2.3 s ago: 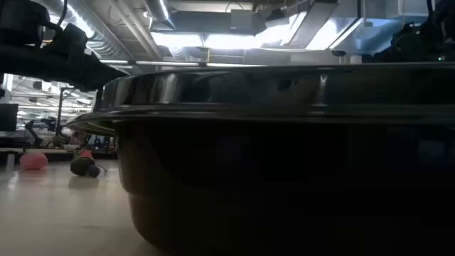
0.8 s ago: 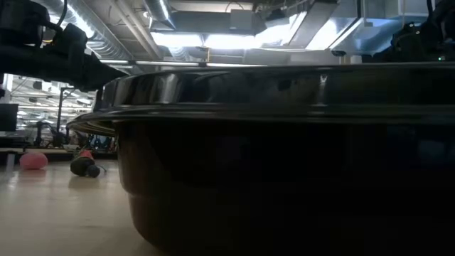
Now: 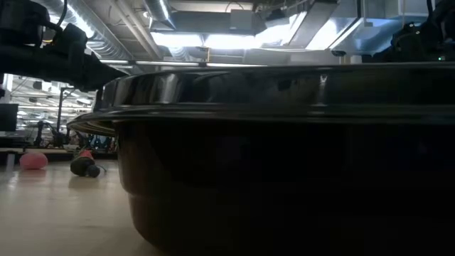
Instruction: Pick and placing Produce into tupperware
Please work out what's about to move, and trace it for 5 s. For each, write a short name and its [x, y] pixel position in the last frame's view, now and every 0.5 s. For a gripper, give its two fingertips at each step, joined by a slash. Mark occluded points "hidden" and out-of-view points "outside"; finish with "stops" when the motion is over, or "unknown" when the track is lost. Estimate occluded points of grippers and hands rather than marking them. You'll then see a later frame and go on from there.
robot's right gripper: [350, 78]/[351, 89] [350, 78]/[351, 89] [349, 70]/[350, 82] [349, 71]/[350, 83] [349, 68]/[350, 82] [355, 34]/[347, 52] [340, 26]/[333, 42] [291, 63]/[292, 71] [286, 136]/[284, 133] [279, 165]/[279, 161] [280, 170]/[280, 168]

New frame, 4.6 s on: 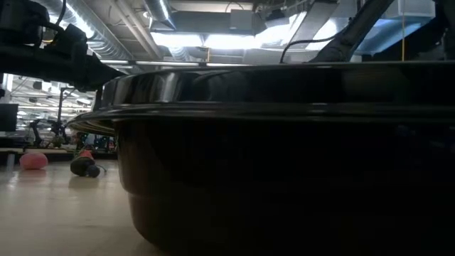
black plastic container: [288, 158] [288, 158] [288, 158] [288, 158] [291, 160] [295, 163] [299, 166] stops
robot's right gripper: [280, 169]/[280, 165] [281, 170]/[280, 168] [279, 145]/[279, 146] [270, 41]/[261, 52] [280, 90]/[266, 104] [288, 114]/[269, 134] [300, 84]/[272, 113] [317, 82]/[305, 92] [334, 103]/[324, 110] [325, 115]/[319, 116] [325, 114]/[319, 117]

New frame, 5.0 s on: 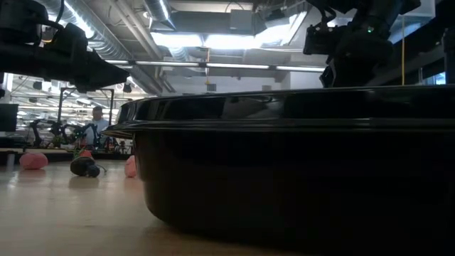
red bell pepper: hidden hidden hidden hidden hidden [256, 34] [263, 87] hidden hidden hidden hidden
robot's right gripper: [325, 114]/[319, 117] [328, 138]/[321, 138] [339, 184]/[327, 174] [336, 183]/[328, 177] [269, 105]/[265, 112] [255, 26]/[241, 63] [267, 87]/[251, 129] [272, 67]/[254, 131] [314, 50]/[302, 80] [397, 101]/[416, 100] [411, 178]/[440, 178]

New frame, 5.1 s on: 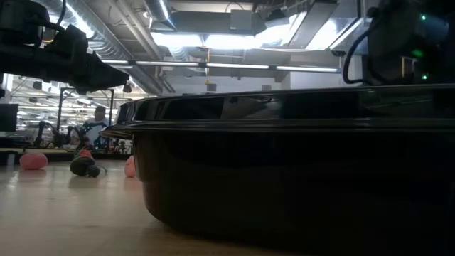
robot's right gripper: [413, 183]/[444, 184] [415, 185]/[443, 186] [416, 186]/[443, 186] [423, 186]/[437, 186] [324, 96]/[331, 111] [269, 66]/[268, 93] [280, 81]/[274, 115] [294, 59]/[279, 120] outside/[253, 43] [274, 109]/[272, 117] [265, 153]/[266, 153]

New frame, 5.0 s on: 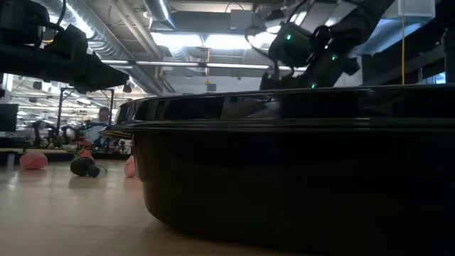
robot's right gripper: [265, 153]/[266, 153] [267, 172]/[268, 169] [265, 170]/[267, 169] [265, 170]/[267, 168] [266, 174]/[268, 172] [266, 177]/[268, 175] [241, 112]/[240, 120] [243, 47]/[234, 66] [232, 82]/[228, 103] [216, 86]/[213, 118] [192, 108]/[200, 114]

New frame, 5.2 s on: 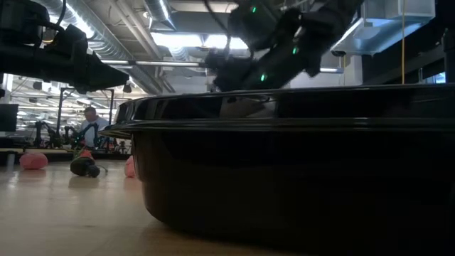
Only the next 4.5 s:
robot's right gripper: [188, 137]/[196, 136] [197, 164]/[206, 160] [200, 162]/[206, 160] [196, 178]/[203, 176] [200, 182]/[204, 180] [201, 177]/[202, 177] [210, 92]/[210, 96] [267, 77]/[262, 86] [270, 86]/[266, 96] [271, 82]/[265, 97]

